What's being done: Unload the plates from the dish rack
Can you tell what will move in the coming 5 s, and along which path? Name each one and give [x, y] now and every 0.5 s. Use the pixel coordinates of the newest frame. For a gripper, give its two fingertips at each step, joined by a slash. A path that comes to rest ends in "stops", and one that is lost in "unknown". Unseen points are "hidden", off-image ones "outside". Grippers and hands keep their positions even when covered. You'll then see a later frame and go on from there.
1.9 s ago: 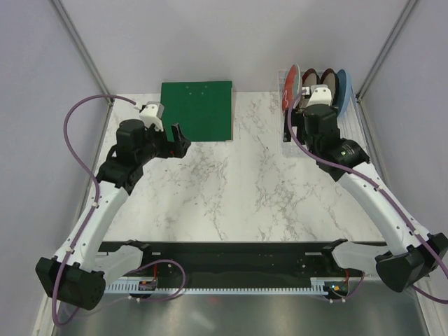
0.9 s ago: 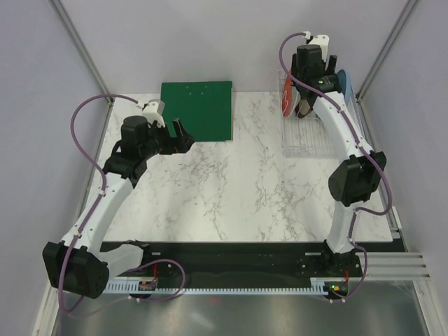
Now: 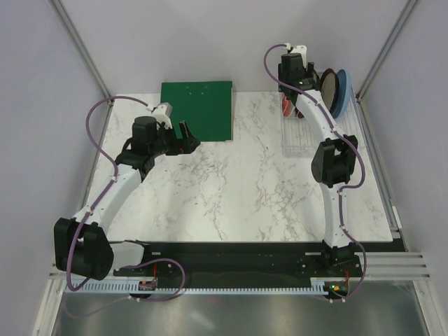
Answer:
red and teal floral plate: [291, 90] [291, 90] [282, 89] [293, 76] [272, 77] [254, 133] [237, 145] [226, 152] [224, 153] [217, 163] [209, 175]
robot's left gripper: [180, 143]/[199, 142] [183, 145]/[201, 144] [184, 146]/[202, 144] [184, 146]/[201, 144] [185, 149]/[203, 148] [191, 154]/[204, 155] [196, 153]/[206, 155] [206, 152]/[215, 154] [210, 151]/[210, 150] [201, 161]/[202, 161] [192, 178]/[193, 178]
robot's right gripper: [289, 85]/[307, 85] [301, 86]/[301, 86] [294, 85]/[294, 85] [301, 74]/[301, 74] [294, 69]/[294, 69] [274, 123]/[274, 123] [259, 138]/[259, 138] [249, 144]/[249, 144] [250, 141]/[250, 141] [251, 137]/[261, 138] [258, 129]/[270, 129]

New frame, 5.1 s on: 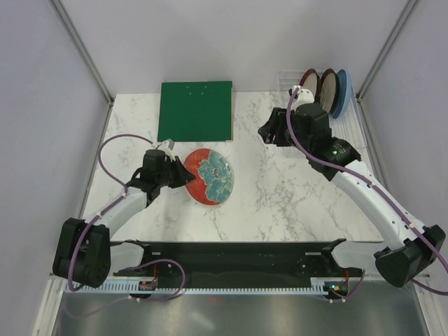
red and teal floral plate: [208, 176] [202, 161] [206, 155] [204, 160] stops
cream plate with dark red rim: [328, 93] [328, 93] [328, 93] [328, 93] [328, 93] [328, 93] [328, 93] [328, 93] [329, 93] [336, 96] [337, 97]
blue plate: [342, 94] [342, 94] [342, 94] [342, 94] [342, 94] [342, 94] [342, 94] [342, 94] [342, 94] [350, 98] [351, 98]
robot's left gripper: [192, 176]/[192, 176] [186, 163]/[187, 162] [189, 157]/[191, 157] [181, 171]/[188, 167] [172, 177]/[189, 168] [167, 160]/[185, 153] [170, 159]/[188, 152] [172, 158]/[189, 152] [174, 159]/[192, 153] [175, 158]/[192, 152] [180, 159]/[196, 154]
robot's right gripper: [260, 130]/[273, 130] [264, 130]/[279, 129] [277, 124]/[293, 125] [283, 121]/[300, 122] [304, 106]/[323, 108] [309, 92]/[323, 92] [313, 84]/[328, 85] [318, 88]/[318, 88] [313, 87]/[314, 87] [324, 83]/[326, 83] [327, 76]/[330, 76]

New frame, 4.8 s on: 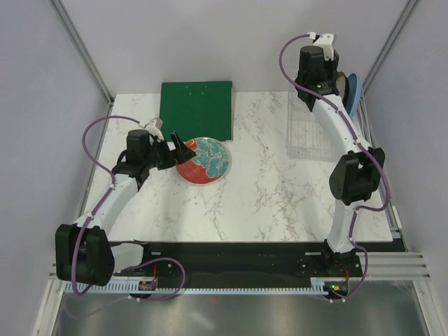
cream plate with dark red rim: hidden [275, 115] [250, 141] [230, 153] [230, 153] [230, 155] [211, 160] [204, 158] [206, 154] [206, 157] [201, 161]
robot's left gripper: [177, 159]/[194, 153] [184, 156]/[199, 153] [192, 158]/[204, 156] [205, 158]/[215, 157] [210, 158]/[211, 157] [207, 158]/[208, 158] [186, 168]/[187, 167] [180, 161]/[181, 161] [187, 165]/[192, 162] [184, 167]/[199, 159] [170, 174]/[189, 167]
robot's right gripper: [335, 74]/[337, 74] [297, 101]/[299, 100] [269, 134]/[271, 134] [249, 145]/[251, 145] [248, 145]/[250, 145] [240, 147]/[253, 147] [247, 136]/[269, 135] [254, 136]/[277, 134] [272, 121]/[298, 120] [304, 107]/[331, 108] [317, 105]/[342, 107]

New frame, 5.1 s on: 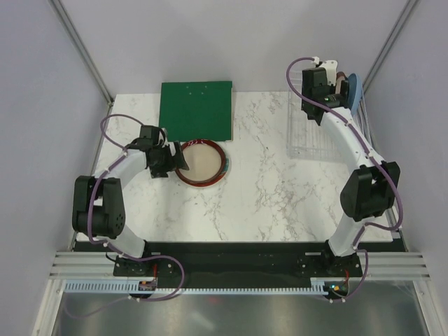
cream plate with dark red rim: [337, 97] [337, 97] [337, 97] [337, 97] [335, 96] hidden hidden [282, 88] [250, 125] [226, 148] [228, 150]
blue plate: [351, 98] [351, 98] [351, 98] [351, 98] [352, 98] [361, 106] stops
robot's left gripper: [168, 175]/[187, 168] [162, 157]/[182, 151] [169, 155]/[188, 150] [174, 156]/[193, 152] [175, 156]/[195, 152] [177, 157]/[196, 153] [178, 157]/[197, 153] [187, 154]/[203, 151] [200, 153]/[211, 150] [207, 155]/[217, 153] [211, 150]/[211, 150]
robot's right gripper: [317, 104]/[342, 106] [327, 92]/[350, 95] [332, 94]/[351, 97] [343, 96]/[350, 97] [341, 96]/[345, 96] [350, 94]/[355, 95] [350, 87]/[355, 88] [294, 87]/[300, 87] [267, 132]/[272, 132] [238, 144]/[242, 143] [240, 145]/[246, 145]

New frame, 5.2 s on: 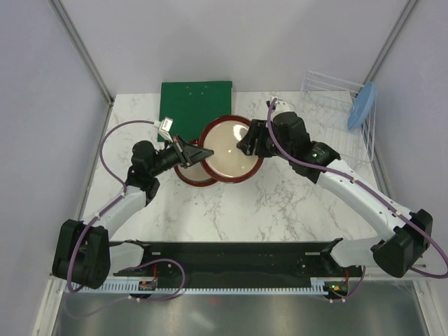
cream plate with dark red rim: [231, 149] [216, 155] [203, 160] [196, 158] stops
robot's left gripper: [212, 151]/[212, 151] [197, 157]/[198, 156] [185, 163]/[187, 162] [179, 162]/[180, 161] [181, 168]/[187, 163] [176, 167]/[190, 157] [164, 168]/[180, 157] [158, 164]/[175, 154] [162, 158]/[179, 150] [170, 158]/[185, 151] [173, 157]/[188, 150]
robot's right gripper: [237, 145]/[251, 145] [240, 139]/[264, 137] [262, 126]/[288, 126] [262, 130]/[287, 130] [266, 130]/[292, 130] [285, 116]/[315, 117] [315, 107]/[346, 111] [336, 101]/[368, 107] [355, 93]/[383, 101] [357, 91]/[381, 98] [358, 96]/[378, 100]

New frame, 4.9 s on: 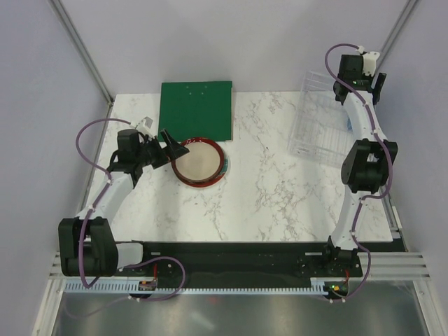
blue plate: [362, 106] [362, 106] [362, 106] [362, 106] [362, 106] [362, 106] [362, 106] [353, 98] [330, 78] [300, 69] [248, 115]
white wire dish rack: [333, 120] [333, 120] [333, 120] [333, 120] [333, 120] [333, 120] [333, 120] [325, 120] [309, 120] [305, 120] [305, 120]
robot's left gripper: [173, 157]/[187, 150] [173, 157]/[188, 150] [174, 158]/[189, 151] [175, 159]/[189, 151] [176, 157]/[190, 150] [178, 158]/[191, 151] [178, 159]/[192, 152] [179, 159]/[193, 152] [179, 159]/[193, 152] [184, 155]/[195, 151] [189, 156]/[198, 154]
robot's right gripper: [359, 95]/[379, 99] [360, 100]/[378, 104] [365, 103]/[367, 103] [366, 103]/[366, 103] [364, 99]/[364, 99] [360, 98]/[375, 101] [364, 105]/[369, 106] [366, 101]/[366, 101] [354, 77]/[354, 77] [331, 71]/[331, 71] [276, 118]/[276, 118]

